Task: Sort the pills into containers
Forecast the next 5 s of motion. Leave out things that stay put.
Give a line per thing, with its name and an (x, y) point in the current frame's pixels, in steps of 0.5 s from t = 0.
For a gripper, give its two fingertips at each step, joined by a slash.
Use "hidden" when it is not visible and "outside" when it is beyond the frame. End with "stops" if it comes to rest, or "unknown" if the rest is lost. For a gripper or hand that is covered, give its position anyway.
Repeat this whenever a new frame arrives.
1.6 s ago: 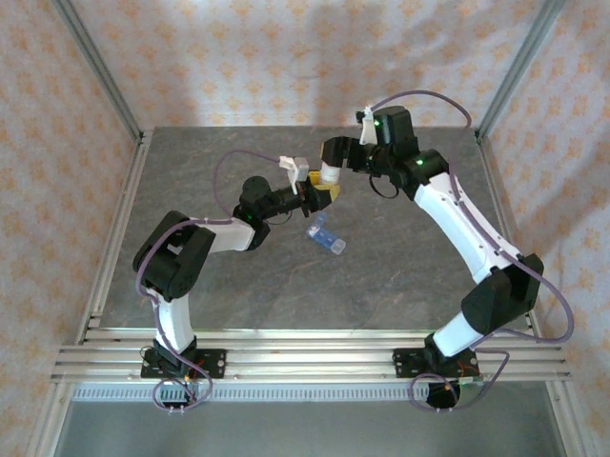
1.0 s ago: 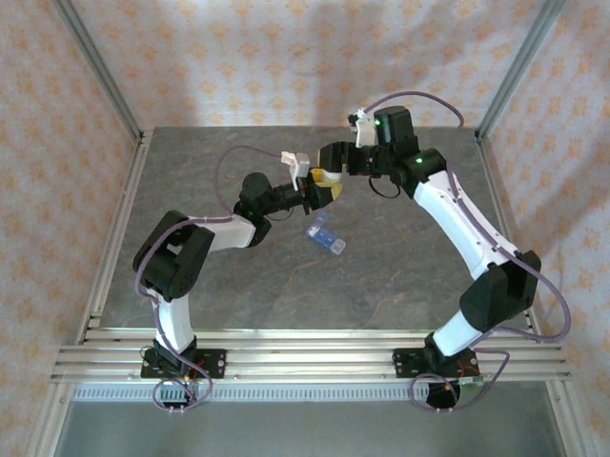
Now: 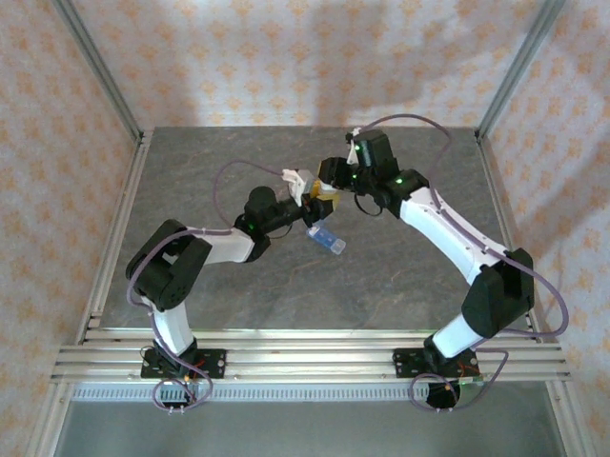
white pill bottle: (325, 190) (326, 184) (327, 178) (328, 171) (328, 172) (329, 173) (328, 176) (325, 184) (320, 173) (322, 167) (329, 171)
robot's left gripper: (331, 186)/(338, 195) (328, 184)/(337, 193) (326, 169)/(333, 179) (335, 169)/(338, 177) (338, 172)/(340, 180) (338, 173)/(340, 180) (337, 176)/(340, 183) (328, 181)/(337, 190) (323, 172)/(333, 181) (328, 163)/(333, 172) (335, 168)/(338, 177)
robot's right gripper: (323, 171)/(333, 173) (320, 168)/(338, 174) (331, 147)/(353, 155) (324, 158)/(339, 156) (321, 161)/(334, 159) (323, 160)/(333, 159) (328, 163)/(336, 162) (327, 170)/(336, 171) (328, 156)/(348, 160) (330, 148)/(347, 146) (325, 153)/(340, 151)

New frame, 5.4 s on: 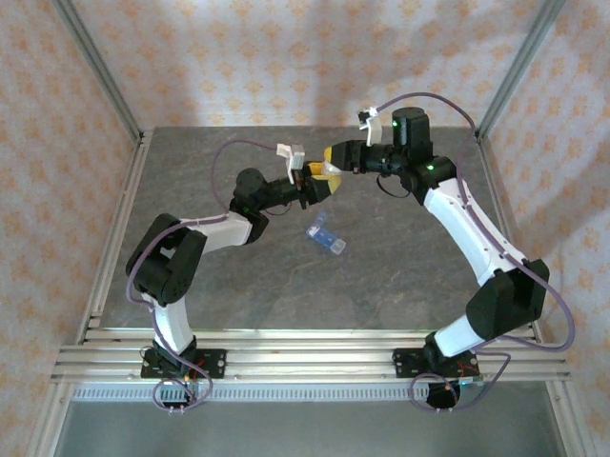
white pill bottle: (329, 171) (327, 177) (326, 174) (324, 172) (327, 170) (330, 169) (331, 170) (325, 174) (327, 173) (333, 175) (340, 185)
robot's left gripper: (336, 169)/(339, 177) (331, 172)/(338, 181) (327, 175)/(337, 183) (327, 172)/(336, 180) (333, 161)/(337, 170) (338, 166)/(340, 174) (337, 167)/(340, 175) (328, 171)/(335, 180) (330, 171)/(336, 180) (337, 172)/(342, 181) (333, 170)/(344, 190)
robot's right gripper: (327, 154)/(335, 153) (324, 158)/(333, 158) (325, 160)/(335, 162) (326, 143)/(349, 151) (328, 138)/(346, 138) (323, 147)/(333, 147) (326, 148)/(333, 148) (323, 150)/(331, 152) (329, 142)/(350, 147) (324, 157)/(336, 158) (332, 161)/(341, 162)

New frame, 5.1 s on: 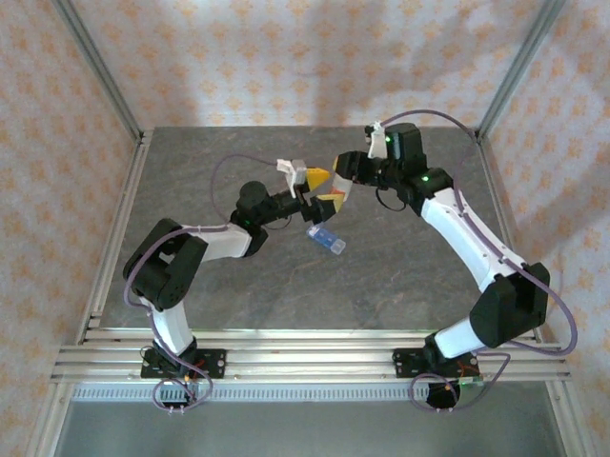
white pill bottle: (341, 187) (376, 200) (384, 218) (384, 221) (385, 220) (385, 220) (385, 220) (385, 220) hidden hidden hidden
robot's left gripper: (329, 174)/(342, 195) (294, 184)/(315, 203) (283, 187)/(308, 206) (275, 184)/(302, 201) (267, 178)/(295, 189) (263, 170)/(293, 179) (256, 163)/(288, 171) (254, 168)/(286, 176) (256, 165)/(288, 173) (281, 171)/(288, 173) (294, 174)/(294, 174)
robot's right gripper: (337, 164)/(346, 165) (373, 180)/(384, 182) (384, 198)/(395, 201) (383, 202)/(400, 209) (373, 181)/(394, 188) (319, 226)/(339, 226) (309, 257)/(328, 256) (323, 248)/(342, 249) (330, 237)/(348, 239) (338, 225)/(344, 225) (342, 228)/(343, 228)

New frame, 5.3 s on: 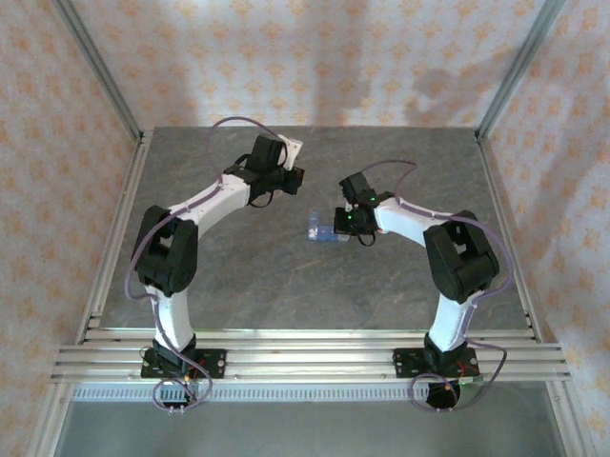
robot's left gripper: (300, 176)/(300, 176) (314, 196)/(314, 196) (314, 200)/(314, 200) (314, 203)/(314, 203) (314, 204)/(314, 204) (313, 203)/(314, 204) (311, 202)/(311, 202) (314, 196)/(314, 196) (312, 203)/(312, 203) (314, 208)/(314, 209) (315, 215)/(315, 215)

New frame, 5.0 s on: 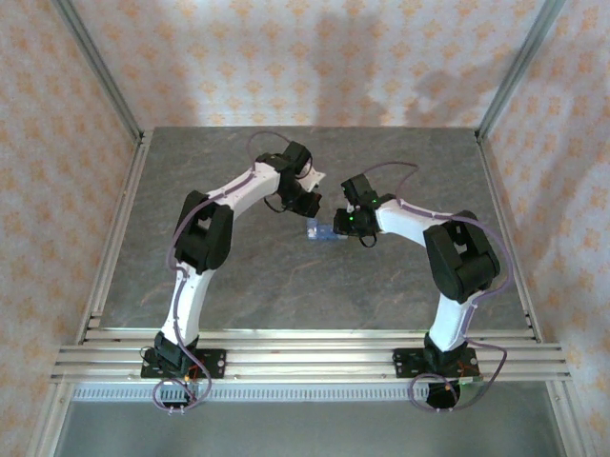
robot's left gripper: (315, 215)/(315, 215) (312, 228)/(312, 228) (313, 236)/(313, 236) (312, 237)/(312, 237) (312, 238)/(312, 238) (312, 233)/(312, 233) (314, 222)/(314, 222) (311, 227)/(311, 227) stops

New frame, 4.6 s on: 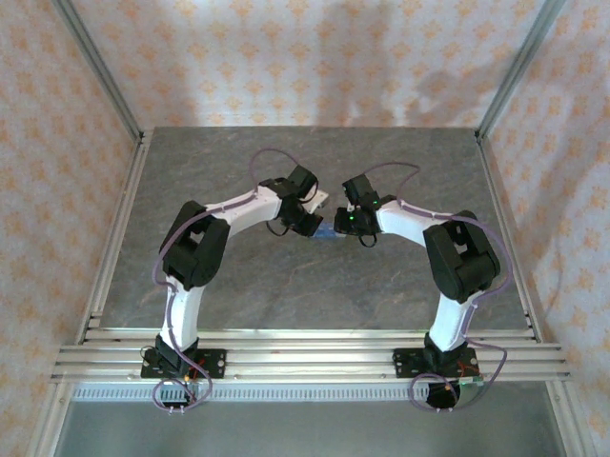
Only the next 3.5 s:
robot's left gripper: (312, 231)/(312, 231) (313, 231)/(313, 231) (321, 203)/(322, 203) (258, 154)/(292, 164) (201, 179)/(238, 182) (187, 205)/(222, 207) (188, 212)/(221, 212) (191, 210)/(223, 211)
robot's right gripper: (339, 227)/(346, 227) (339, 227)/(346, 227) (336, 217)/(350, 220) (368, 156)/(398, 169) (438, 177)/(468, 198) (437, 200)/(468, 217) (419, 216)/(451, 227) (412, 205)/(444, 213)

